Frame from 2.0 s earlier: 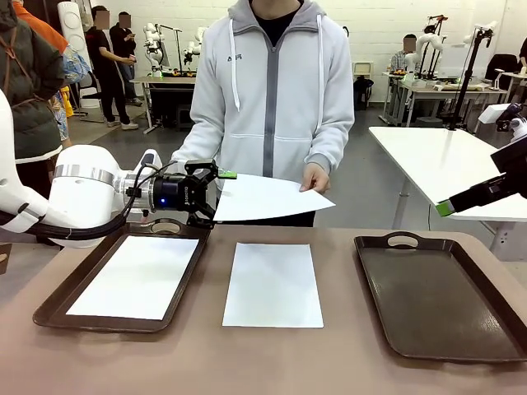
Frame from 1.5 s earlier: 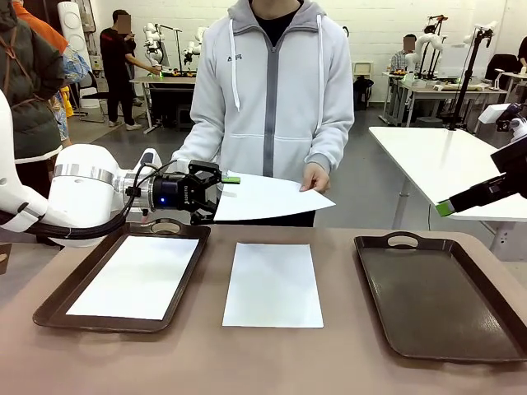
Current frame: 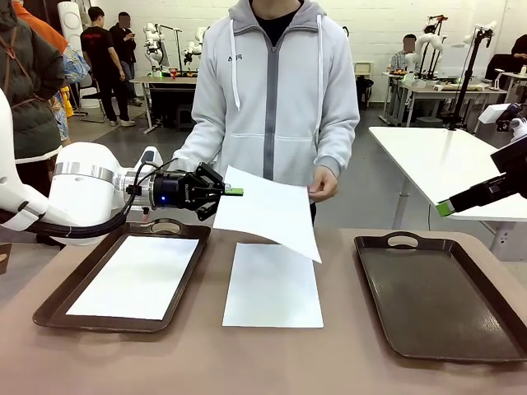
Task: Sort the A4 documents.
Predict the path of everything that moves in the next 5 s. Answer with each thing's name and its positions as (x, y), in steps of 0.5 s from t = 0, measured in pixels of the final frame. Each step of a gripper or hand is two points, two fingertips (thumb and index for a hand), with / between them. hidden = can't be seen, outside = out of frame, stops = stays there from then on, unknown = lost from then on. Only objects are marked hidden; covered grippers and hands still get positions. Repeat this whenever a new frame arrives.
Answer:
white A4 sheet: (268, 210) (251, 217) (255, 225) (254, 225) (254, 225) (203, 232) (170, 248) (150, 255) (146, 269) (140, 272) (136, 273)
hand on the right: (310, 189)/(309, 195) (307, 213)/(314, 217) (315, 226)/(319, 231) stops
robot's left gripper: (243, 195)/(243, 195) (243, 195)/(243, 196) (243, 195)/(243, 196) (243, 195)/(243, 196) (241, 198)/(241, 198) (188, 205)/(188, 205) (158, 223)/(157, 223) (134, 234)/(134, 235) (128, 252)/(128, 252) (123, 256)/(115, 260) (125, 251)/(102, 260)

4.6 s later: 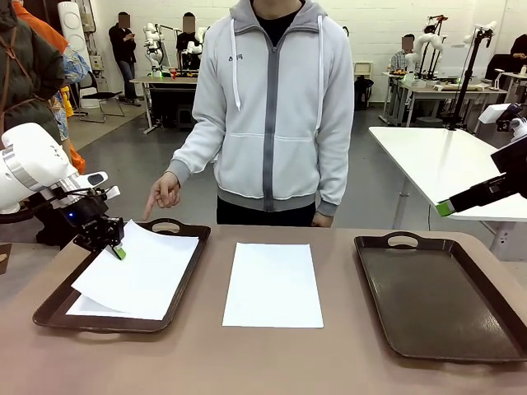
hand on the left: (166, 202)/(145, 219) (166, 201)/(145, 219) (166, 201)/(146, 219) (165, 201)/(146, 219) (164, 201)/(145, 219) (164, 201)/(144, 219) (166, 201)/(146, 220) (181, 201)/(166, 214) (210, 205)/(199, 213) (237, 210)/(228, 219) (240, 214)/(230, 224)
robot's left gripper: (124, 256)/(113, 261) (125, 249)/(99, 259) (123, 246)/(94, 256) (127, 245)/(99, 257) (126, 245)/(97, 257) (126, 245)/(98, 257) (139, 219)/(114, 223) (127, 179)/(110, 176) (116, 177)/(99, 169) (119, 188)/(102, 181) (121, 195)/(106, 186)

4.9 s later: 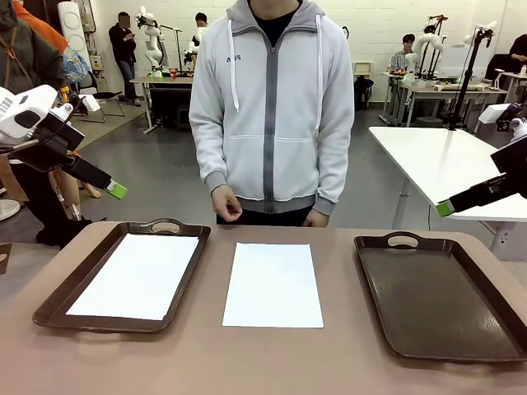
white A4 sheet: (273, 285) (273, 285) (272, 283) (269, 237) (268, 220) (267, 211) (267, 203) (268, 202) stops
hand on the left: (240, 211)/(229, 220) (240, 228)/(232, 239) (240, 238)/(233, 241) (236, 207)/(229, 210) (236, 197)/(229, 200) (237, 195)/(230, 198) (239, 193)/(231, 197) (237, 190)/(231, 196) (234, 187)/(231, 194) (209, 190)/(199, 201) (178, 193)/(159, 211)
hand on the right: (304, 225)/(310, 230) (301, 220)/(306, 225) (306, 234)/(309, 241) (299, 208)/(308, 215) (298, 198)/(308, 205) (299, 195)/(310, 200) (301, 193)/(311, 196) stops

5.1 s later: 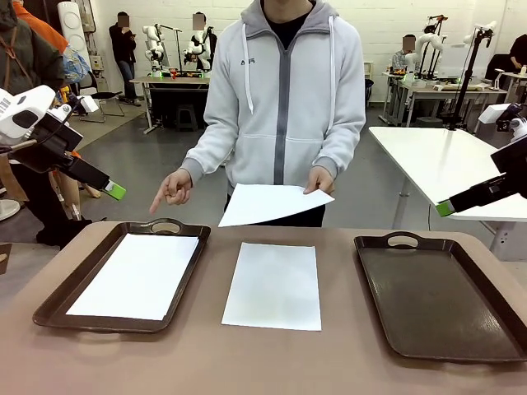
hand on the left: (172, 194)/(152, 212) (165, 197)/(146, 215) (161, 197)/(141, 216) (161, 197)/(141, 216) (163, 197)/(143, 216) (162, 197)/(142, 215) (162, 197)/(141, 214) (164, 198)/(145, 214) (167, 198)/(150, 215) stops
hand on the right: (305, 193)/(315, 196) (302, 190)/(313, 193) (298, 190)/(310, 192) (297, 189)/(310, 191) (297, 188)/(310, 191) stops
robot's left gripper: (120, 195)/(105, 187) (120, 195)/(105, 187) (121, 195)/(106, 188) (159, 197)/(140, 207) (208, 190)/(193, 218) (222, 182)/(214, 217) (233, 179)/(230, 215) (242, 180)/(239, 216) (246, 185)/(244, 211) (247, 193)/(246, 202) (247, 197)/(247, 197)

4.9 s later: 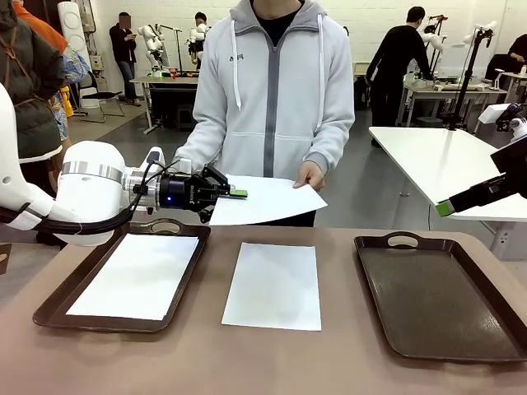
white A4 sheet: (265, 200) (265, 200) (266, 211) (259, 226) (255, 225) (256, 225) (256, 226) (225, 237) (178, 248) (161, 257) (150, 266)
hand on the right: (294, 186)/(306, 190) (294, 185)/(306, 189) (298, 184)/(308, 191) (306, 195)/(306, 201) (313, 225)/(318, 230) stops
robot's left gripper: (247, 197)/(247, 198) (246, 198)/(246, 198) (246, 200)/(246, 201) (246, 200)/(246, 200) (246, 200)/(246, 200) (246, 200)/(246, 200) (246, 200)/(246, 200) (224, 215)/(224, 215) (175, 224)/(175, 224) (153, 237)/(153, 237) (135, 246)/(135, 247)

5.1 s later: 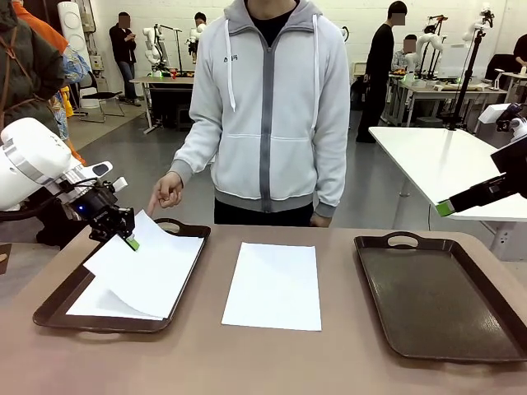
white A4 sheet: (147, 267) (145, 271) (141, 273) stops
hand on the left: (166, 197)/(148, 216) (167, 197)/(149, 218) (167, 197)/(150, 218) (168, 197)/(151, 217) (176, 197)/(161, 217) (213, 213)/(207, 217) (214, 220)/(209, 225) stops
robot's left gripper: (135, 248)/(135, 248) (128, 256)/(128, 256) (132, 256)/(120, 261) (125, 243)/(96, 252) (126, 242)/(94, 252) (126, 243)/(95, 252) (126, 243)/(95, 252) (126, 243)/(95, 252) (131, 224)/(101, 224) (143, 179)/(120, 173) (102, 185)/(93, 172)

